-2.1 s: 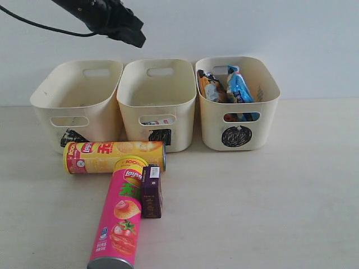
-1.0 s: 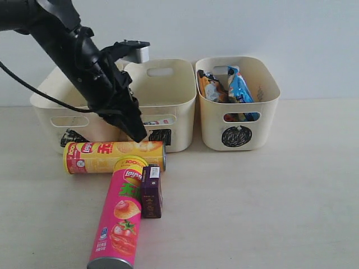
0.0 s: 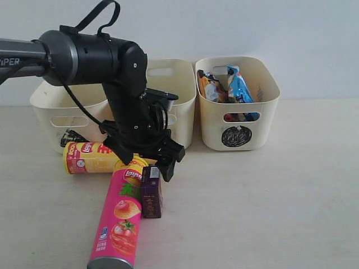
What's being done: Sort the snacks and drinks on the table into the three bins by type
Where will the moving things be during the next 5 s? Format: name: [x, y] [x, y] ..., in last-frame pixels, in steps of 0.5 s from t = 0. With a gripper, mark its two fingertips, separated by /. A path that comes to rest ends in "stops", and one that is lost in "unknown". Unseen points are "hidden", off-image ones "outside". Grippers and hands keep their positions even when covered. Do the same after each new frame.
purple drink carton: [151, 192] [153, 192] [153, 192] [153, 194] [155, 197] [156, 200] [177, 200] [176, 136] [163, 73] [152, 66] [154, 92]
pink chips can: [121, 214] [122, 214] [122, 214] [119, 213] [113, 213] [108, 213] [107, 213] [115, 213] [129, 213] [141, 213] [139, 213]
robot's left gripper: [132, 165]/[169, 180] [136, 164]/[171, 178] [136, 166]/[172, 178] [146, 183]/[182, 198] [154, 187]/[177, 197] [145, 191]/[176, 205] [162, 202]/[176, 208] [193, 121]/[206, 125] [162, 53]/[174, 57] [154, 59]/[165, 63] [152, 70]/[163, 74]

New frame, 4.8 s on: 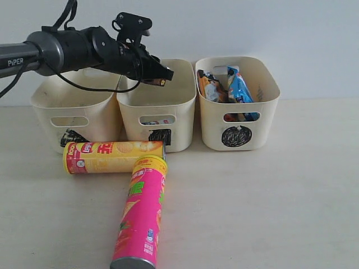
purple drink carton: [151, 78] [158, 114] stops
pink chips can: [142, 213] [134, 213] [134, 213] [135, 213] [135, 213] [135, 213] [135, 213] [135, 213] [135, 213] [135, 213] [131, 214]
robot's left gripper: [152, 69]/[163, 73] [141, 65]/[171, 76] [135, 59]/[159, 74] [124, 49]/[125, 50] [98, 61]/[100, 62] [66, 77]/[68, 78] [87, 116]/[89, 117] [129, 160]/[131, 162] [121, 179]/[170, 206] [120, 188]/[167, 203] [119, 205]/[159, 217]

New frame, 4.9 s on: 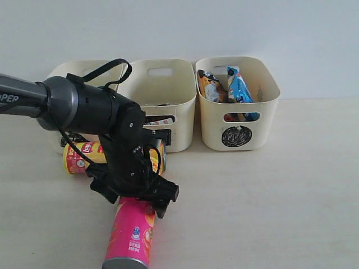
pink chips can: [135, 213] [113, 216] [107, 205] [86, 149] [65, 93] [44, 37] [67, 63] [90, 89] [98, 89] stops
yellow chips can: [114, 157] [114, 160] [112, 170] [110, 177] [109, 183] [108, 189] [109, 184] [110, 179] [111, 176] [110, 178] [109, 182]
robot's left gripper: [118, 202]/[162, 216] [114, 206]/[144, 220] [111, 194]/[141, 209] [109, 194]/[139, 210] [74, 118]/[103, 138] [40, 22]/[72, 31] [80, 47]/[104, 53] [72, 60]/[105, 68] [61, 35]/[64, 36] [53, 41]/[55, 42] [49, 60]/[50, 62]

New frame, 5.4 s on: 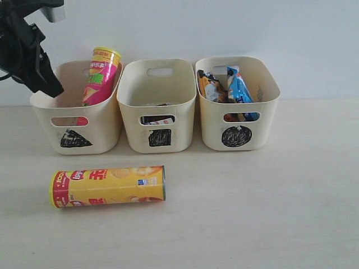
yellow chips can: [108, 187] [108, 185] [109, 181] [109, 180] [109, 180] [107, 184] [105, 165] [94, 116] [76, 69] [70, 40] [75, 43]
robot's left gripper: [57, 92]/[58, 94] [81, 106]/[82, 109] [100, 118]/[104, 151] [100, 151]/[87, 188] [106, 166]/[100, 200] [113, 173]/[112, 205] [109, 172]/[106, 196] [99, 122]/[107, 144] [79, 82]/[101, 92] [56, 41]/[83, 51] [73, 59]/[97, 65]

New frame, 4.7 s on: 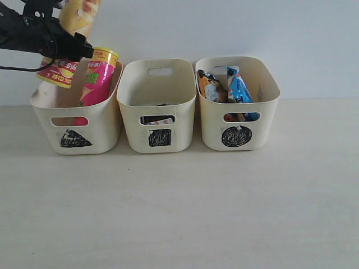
pink chips can: [95, 90] [96, 90] [97, 90] [100, 90] stops
yellow chips can: [71, 33] [77, 50] [78, 65] [76, 91] [75, 91] [83, 110] stops
robot's left gripper: [64, 43]/[90, 52] [73, 59]/[97, 65] [72, 66]/[103, 74] [71, 60]/[104, 68] [76, 53]/[85, 56] [53, 58]/[55, 59] [3, 48]/[6, 49] outside outside outside outside

